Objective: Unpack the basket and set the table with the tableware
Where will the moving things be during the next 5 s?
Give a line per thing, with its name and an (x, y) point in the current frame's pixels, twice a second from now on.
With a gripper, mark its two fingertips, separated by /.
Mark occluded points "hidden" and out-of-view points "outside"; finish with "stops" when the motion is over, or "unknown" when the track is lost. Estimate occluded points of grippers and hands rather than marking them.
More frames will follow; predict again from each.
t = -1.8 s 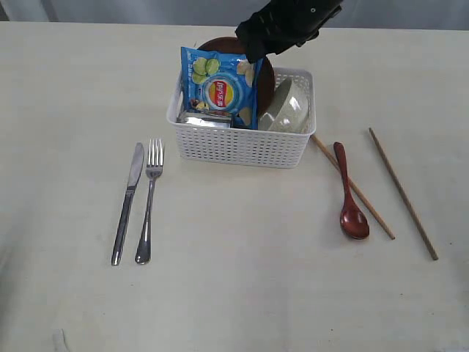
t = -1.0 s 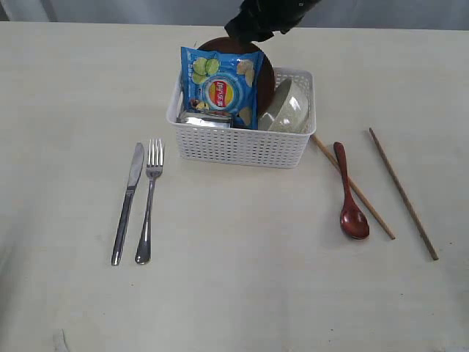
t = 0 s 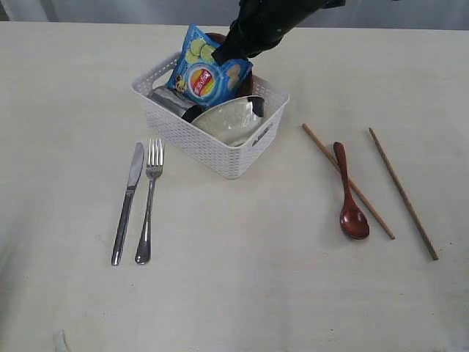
blue chip bag: (208, 72) (224, 56) (301, 40) (359, 37) (351, 60) (350, 74) (355, 79) stops
brown round plate: (218, 72) (234, 56) (309, 46) (364, 48) (354, 71) (351, 86) (355, 92) stops
steel cup: (175, 107) (181, 106) (195, 97) (206, 89) stops
robot's right gripper: (231, 54)/(237, 50) (248, 31)/(254, 27) outside (400, 31)/(405, 34) (376, 76)/(380, 80) (385, 81)/(390, 85) (386, 72)/(401, 82) outside (220, 32)/(238, 22) (217, 77)/(232, 52) (222, 94)/(236, 67)

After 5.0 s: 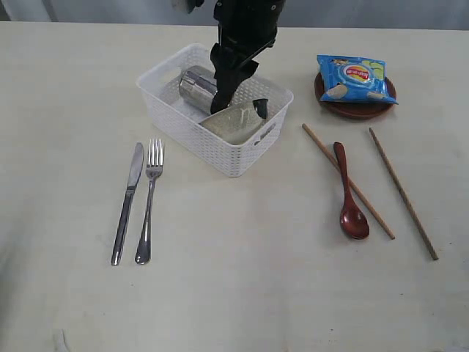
white plastic basket: (215, 109) (219, 108) (224, 108) (227, 102) (230, 89) (230, 89) (230, 89) (230, 89) (232, 88) (241, 86) (249, 84)
pale ceramic bowl: (234, 125) (238, 124) (241, 123) (247, 115) (256, 98) (256, 98) (256, 98) (256, 98) (256, 94) (256, 82) (256, 69)
steel cup: (206, 89) (207, 90) (208, 91) (209, 87) (210, 76) (210, 76) (210, 76) (210, 76) (212, 75) (220, 74) (228, 74)
robot's right gripper: (222, 94)/(236, 67) (218, 102)/(231, 77) (164, 135)/(164, 135) (230, 129)/(230, 129) (232, 75)/(232, 75) (287, 96)/(294, 63) (289, 102)/(289, 73) (282, 104)/(279, 77) (276, 109)/(274, 94) (282, 91)/(282, 88) (282, 38)/(282, 34)

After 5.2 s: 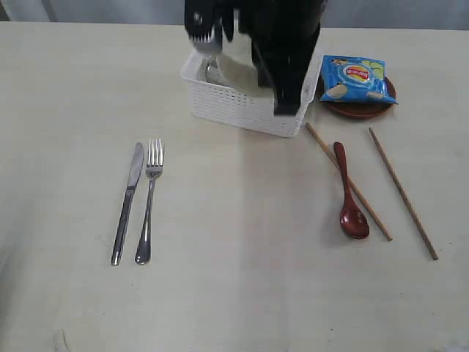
pale ceramic bowl: (256, 65) (244, 164) (236, 224) stops
steel cup: (231, 73) (231, 73) (231, 73) (231, 73) (231, 73) (231, 73) (231, 73) (231, 73) (228, 72) (237, 44) (183, 12)
robot's right gripper: (267, 78)/(267, 74) (271, 238)/(270, 233) (250, 268)/(248, 259) (231, 174)/(242, 142) (269, 8)/(289, 11) (223, 23)/(247, 40) (238, 52)/(262, 66) (237, 67)/(259, 79) (223, 64)/(244, 78) (229, 43)/(231, 44) outside

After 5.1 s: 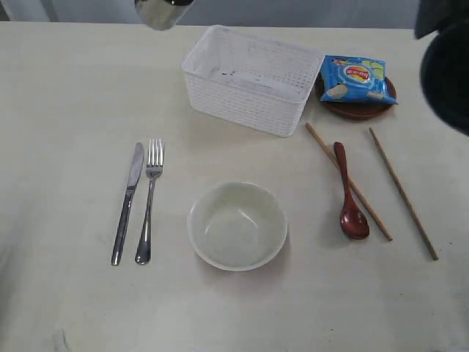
steel cup: (163, 6) (147, 76) (166, 95) (158, 102) (152, 101) stops
robot's right gripper: outside (126, 80)/(130, 79) (147, 104)/(150, 102) (142, 113)/(145, 111) (116, 94)/(138, 81) (139, 16)/(140, 15) (219, 33)/(219, 33) (372, 41)/(372, 41) (358, 61)/(358, 61) (364, 76)/(364, 76) (372, 164)/(372, 164)

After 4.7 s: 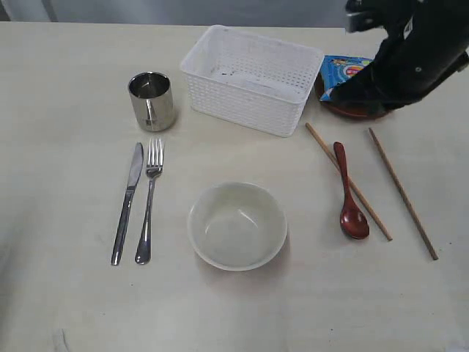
red-brown wooden spoon: (350, 195) (350, 195) (350, 195) (350, 195) (353, 194) (311, 156) (216, 152) (219, 182) (229, 199) (227, 204) (225, 208)
robot's right gripper: (372, 109)/(372, 109) (356, 177)/(356, 177) (338, 179)/(364, 174) (331, 186)/(356, 181) (340, 180)/(347, 179) (333, 138)/(340, 136) (204, 143)/(210, 138) (204, 173)/(210, 167) (214, 191)/(219, 185) (209, 192)/(221, 179) (241, 105)/(263, 89)

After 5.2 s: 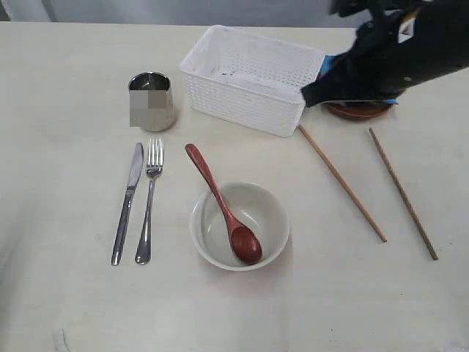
wooden chopstick: (342, 183) (342, 183) (342, 183) (345, 184) (360, 188) (331, 171) (267, 193) (243, 221) (250, 210) (250, 216) (251, 217)
robot's right gripper: (323, 96)/(345, 87) (346, 165)/(365, 160) (337, 178)/(355, 173) (334, 184)/(351, 176) (355, 186)/(359, 185) (332, 169)/(337, 167) (268, 198)/(271, 193) (244, 224)/(245, 220) (249, 214)/(251, 210) (250, 219)/(252, 214) (249, 226)/(256, 209)

